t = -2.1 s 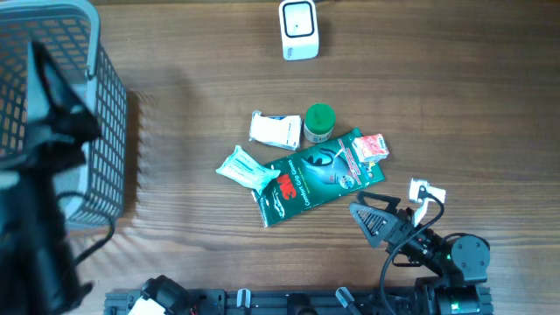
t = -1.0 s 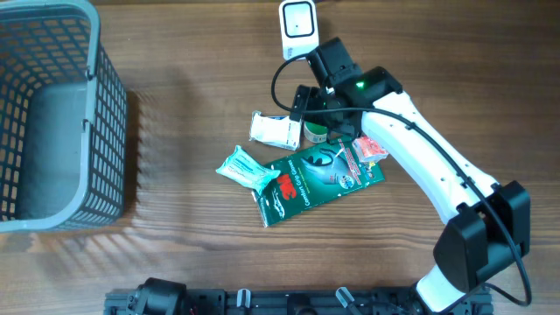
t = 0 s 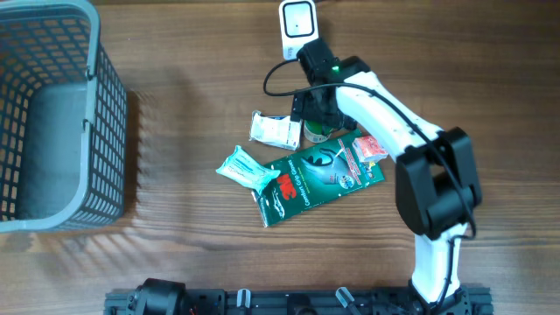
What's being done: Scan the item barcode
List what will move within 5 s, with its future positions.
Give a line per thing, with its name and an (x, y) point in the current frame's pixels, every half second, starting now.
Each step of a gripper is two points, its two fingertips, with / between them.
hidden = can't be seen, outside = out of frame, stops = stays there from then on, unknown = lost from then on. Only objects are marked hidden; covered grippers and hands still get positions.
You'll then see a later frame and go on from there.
green-lidded jar: (319, 123) (319, 123) (325, 122) (323, 122) (316, 126) (307, 132) (298, 138) hidden hidden hidden hidden
small red and white packet: (370, 148) (370, 148) (380, 160) (382, 163) (382, 163) (382, 163) (382, 163) hidden hidden hidden (382, 163)
robot's left gripper: outside outside outside/(16, 269) (103, 173)/(151, 156) (159, 170)/(206, 174) (161, 168)/(209, 174) (178, 171)/(222, 185) (181, 174)/(223, 189) stops
robot's right gripper: (301, 118)/(340, 124) (304, 127)/(330, 129) (314, 121)/(343, 124) (304, 121)/(332, 124) (304, 121)/(332, 124) (294, 122)/(321, 128) (284, 134)/(312, 138) (276, 111)/(304, 110) outside (284, 2)/(310, 1) outside

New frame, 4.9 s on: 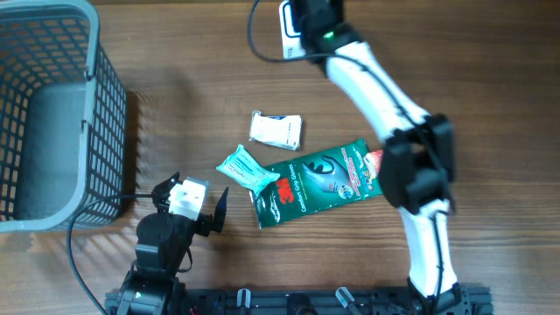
small red and white packet: (382, 163) (382, 163) (382, 163) (382, 163) (382, 163) (382, 163) (382, 163) (382, 161) (377, 145) (351, 175) (328, 162)
robot's right gripper: outside (526, 57)/(555, 70) (555, 115)/outside (532, 41)/(554, 85) (410, 121)/(463, 126) (363, 169)/(399, 174) (364, 158)/(400, 159) (376, 170)/(387, 170) (372, 148)/(373, 148) (351, 189)/(352, 187) (338, 187)/(337, 185)

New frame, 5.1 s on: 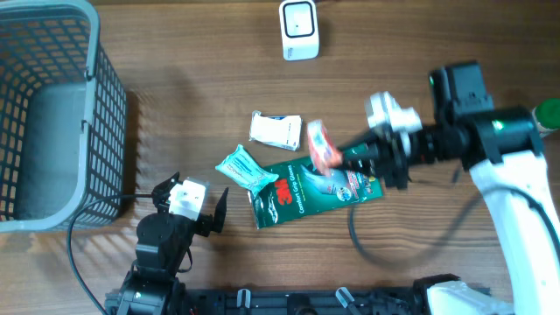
small red and white packet: (323, 147) (302, 75) (289, 35) (287, 19) (294, 9) (388, 22) hidden (541, 165) hidden hidden (530, 166)
robot's right gripper: (329, 160)/(329, 158) (309, 75)/(309, 76) (290, 42)/(289, 44) (289, 6)/(289, 8) (300, 1)/(300, 3) (477, 50)/(477, 51) outside outside (459, 104)/(476, 149) (300, 107)/(338, 121) (270, 141)/(293, 108)

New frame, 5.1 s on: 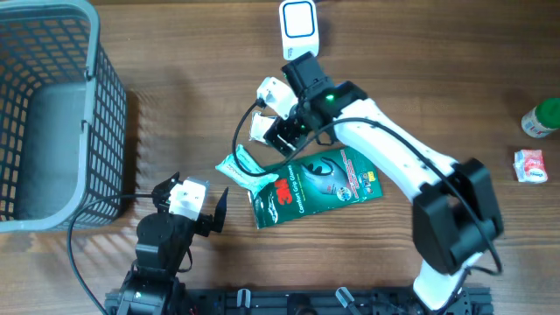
white and blue packet: (276, 130) (275, 132) (275, 133) (275, 134) (275, 137) (275, 140) (287, 123) hidden (304, 18) (312, 16) (422, 33)
robot's right gripper: (269, 143)/(291, 110) (259, 144)/(277, 112) (262, 143)/(279, 110) (261, 141)/(272, 119) (248, 136)/(259, 124) (258, 136)/(265, 134) (273, 125)/(285, 120) (301, 13)/(315, 2) outside (296, 6)/outside outside

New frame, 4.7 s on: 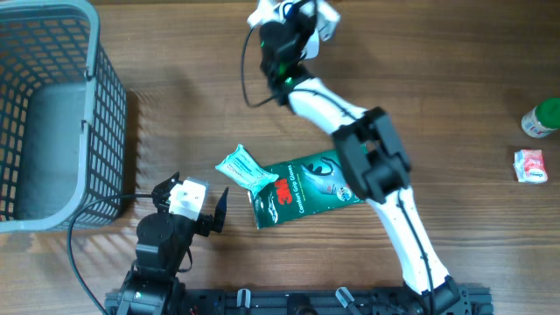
white and blue packet: (318, 16) (492, 44) (510, 106) (513, 115) stops
green 3M gloves package: (315, 185) (315, 185) (315, 185) (315, 185) (315, 185) (315, 185) (315, 185) (313, 189) (307, 206) (312, 214) (325, 204)
robot's right gripper: outside (484, 49)/(499, 44) (494, 88)/(537, 99) (420, 33)/(463, 47) (384, 120)/(437, 139) (320, 150)/(352, 166) (312, 161)/(340, 191) (318, 171)/(332, 189) (329, 208)/(330, 210) (319, 211)/(324, 218) (337, 207)/(337, 217)

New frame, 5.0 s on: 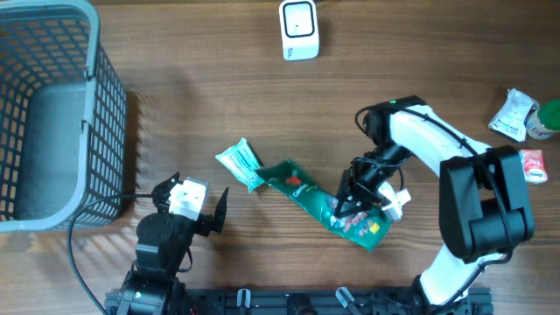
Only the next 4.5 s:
green 3M gloves package: (325, 204) (325, 205) (325, 205) (325, 205) (321, 204) (295, 193) (286, 159) (294, 132) (299, 118) (304, 104)
robot's right gripper: (337, 207)/(337, 217) (344, 145)/(376, 176) (300, 166)/(345, 155) (296, 234)/(329, 209) (303, 231)/(338, 211) (287, 211)/(288, 210) (284, 158)/(284, 158) (281, 135)/(281, 136) (291, 108)/(292, 110) (298, 104)/(299, 105)

